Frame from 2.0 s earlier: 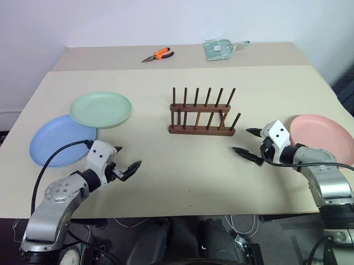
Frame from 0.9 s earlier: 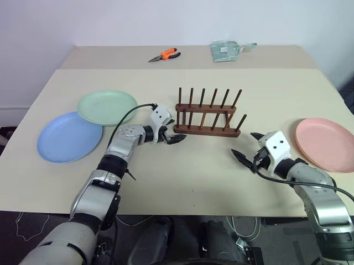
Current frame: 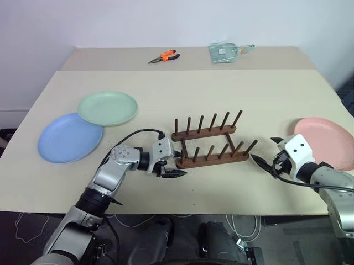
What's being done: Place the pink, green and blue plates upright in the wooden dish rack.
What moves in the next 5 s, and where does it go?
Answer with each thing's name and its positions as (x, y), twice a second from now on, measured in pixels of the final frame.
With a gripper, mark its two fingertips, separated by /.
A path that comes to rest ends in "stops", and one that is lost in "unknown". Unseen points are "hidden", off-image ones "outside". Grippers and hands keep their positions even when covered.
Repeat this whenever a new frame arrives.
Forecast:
wooden dish rack: (210, 143) (209, 144) (206, 131) (205, 124) (204, 120) (205, 120) (209, 120) stops
pink plate: (327, 144) (325, 142) (319, 139) (322, 140) (322, 139) (310, 121) (249, 67) (244, 78) (246, 92) (243, 98) (245, 98)
left gripper: (188, 173)/(184, 155) (171, 178)/(169, 172) (189, 157)/(186, 151) (187, 155)/(183, 150) (192, 154)/(189, 149) (191, 155)/(187, 149) (182, 152)/(178, 147) (183, 151)/(179, 147) (183, 152)/(179, 147) (187, 158)/(171, 137) (70, 87)/(47, 98)
right gripper: (251, 154)/(270, 138) (254, 165)/(256, 161) (231, 152)/(233, 149) (258, 147)/(270, 140) (285, 147)/(297, 139) (281, 127)/(286, 123) (247, 67)/(251, 65) (246, 71)/(249, 69) (250, 78)/(253, 77) (275, 59)/(295, 57) (185, 128)/(197, 95)

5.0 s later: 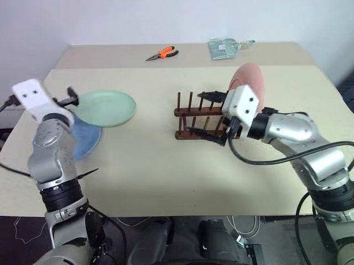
wooden dish rack: (210, 120) (208, 119) (208, 119) (207, 119) (206, 119) (204, 118) (202, 118) stops
pink plate: (245, 98) (243, 98) (243, 98) (241, 97) (240, 97) (237, 97) (236, 97) (240, 97) (244, 98) stops
green plate: (105, 108) (104, 108) (126, 75) (170, 55) (169, 63) (206, 42) (210, 81) (207, 91) (206, 97) stops
blue plate: (67, 139) (66, 138) (66, 138) (65, 138) (64, 138) (63, 139) (61, 140) (59, 141) (58, 142) (60, 141) (75, 124)
left gripper: (70, 87)/(47, 98) (92, 110)/(85, 115) (107, 82)/(106, 86) (146, 60)/(145, 65) (161, 56)/(151, 60) (141, 104)/(116, 95) (169, 149)/(153, 131) (171, 152)/(155, 133) (152, 150)/(136, 137) (65, 153)/(56, 160) (56, 134)/(53, 140)
right gripper: (185, 128)/(197, 95) (181, 136)/(191, 106) (180, 130)/(191, 99) (176, 111)/(183, 84) (178, 102)/(175, 96) (199, 82)/(204, 79) (205, 100)/(210, 97) (205, 91)/(219, 78) (197, 85)/(218, 58) (162, 125)/(169, 92) (153, 136)/(157, 102)

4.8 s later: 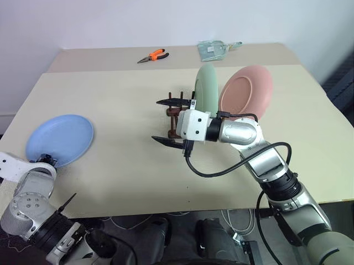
wooden dish rack: (201, 118) (200, 118) (200, 118) (198, 118) (195, 118) (193, 118) (193, 118) (194, 118) (196, 118) (198, 118) (199, 118)
pink plate: (245, 98) (244, 98) (244, 98) (242, 97) (238, 96) (235, 96) (235, 96) (235, 96) (239, 96) (236, 96) (231, 96)
green plate: (206, 97) (206, 97) (205, 97) (203, 97) (200, 97) (197, 97) (198, 97) (198, 97) (200, 97) (203, 97) (204, 98)
blue plate: (60, 141) (99, 98) (129, 90) (149, 78) (153, 57) (162, 61) (169, 89) (170, 99) (172, 99) (175, 99) (176, 99)
left gripper: (46, 155)/(44, 161) (69, 103)/(67, 108) (101, 88)/(98, 93) (96, 71)/(82, 79) (91, 94)/(61, 99) (137, 139)/(111, 131) (151, 146)/(128, 134) (155, 148)/(133, 135) (165, 148)/(144, 134) (172, 151)/(153, 135) (173, 155)/(154, 138)
right gripper: (151, 136)/(156, 102) (155, 136)/(159, 102) (153, 124)/(153, 108) (152, 112)/(150, 106) (152, 92)/(155, 88) (158, 80)/(162, 79) (160, 87)/(165, 86) (157, 90)/(172, 76) (232, 70)/(243, 59) (266, 75)/(269, 70) (256, 96)/(258, 93)

